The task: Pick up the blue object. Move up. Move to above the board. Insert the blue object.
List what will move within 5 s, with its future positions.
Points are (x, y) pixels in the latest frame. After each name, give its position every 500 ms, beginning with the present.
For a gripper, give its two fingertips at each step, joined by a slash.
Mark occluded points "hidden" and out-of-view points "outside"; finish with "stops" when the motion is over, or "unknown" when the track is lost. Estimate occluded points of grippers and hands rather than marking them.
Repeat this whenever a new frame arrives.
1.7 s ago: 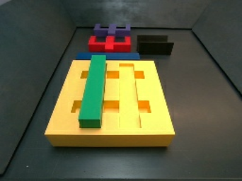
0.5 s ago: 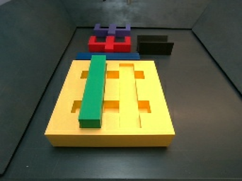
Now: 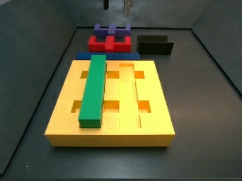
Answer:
robot gripper: (106, 9)/(126, 15) (108, 23)/(121, 30) (111, 36)/(116, 45) (112, 47)/(112, 58) (107, 50)/(106, 61) (103, 54)/(102, 65) (103, 55)/(102, 67) (108, 56)/(107, 67) (113, 56)/(113, 67) (113, 57)/(113, 69) (113, 58)/(112, 70)

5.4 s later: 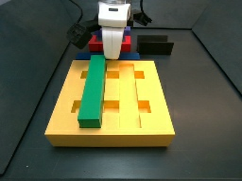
blue rectangular bar: (108, 60) (108, 60) (109, 60) (110, 58) (111, 58) (110, 57) (111, 42) (109, 13) hidden hidden hidden
robot gripper: (112, 59)/(112, 71) (113, 60)/(113, 71) (115, 60)/(114, 70) (117, 61)/(117, 68) (118, 61)/(118, 68) (117, 60)/(117, 66) (119, 44)/(119, 50) (119, 18)/(119, 21) outside outside outside

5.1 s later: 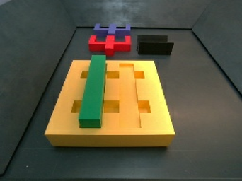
blue rectangular bar: hidden hidden hidden hidden (115, 9) (124, 34) (129, 54) (131, 72) (128, 84) (129, 86) (129, 86)
robot gripper: outside outside outside outside (105, 8)/(132, 8) (111, 32)/(137, 31) (117, 53)/(140, 52) (120, 70)/(141, 70) (118, 82)/(137, 81) (118, 84)/(138, 84) (118, 84)/(138, 84)

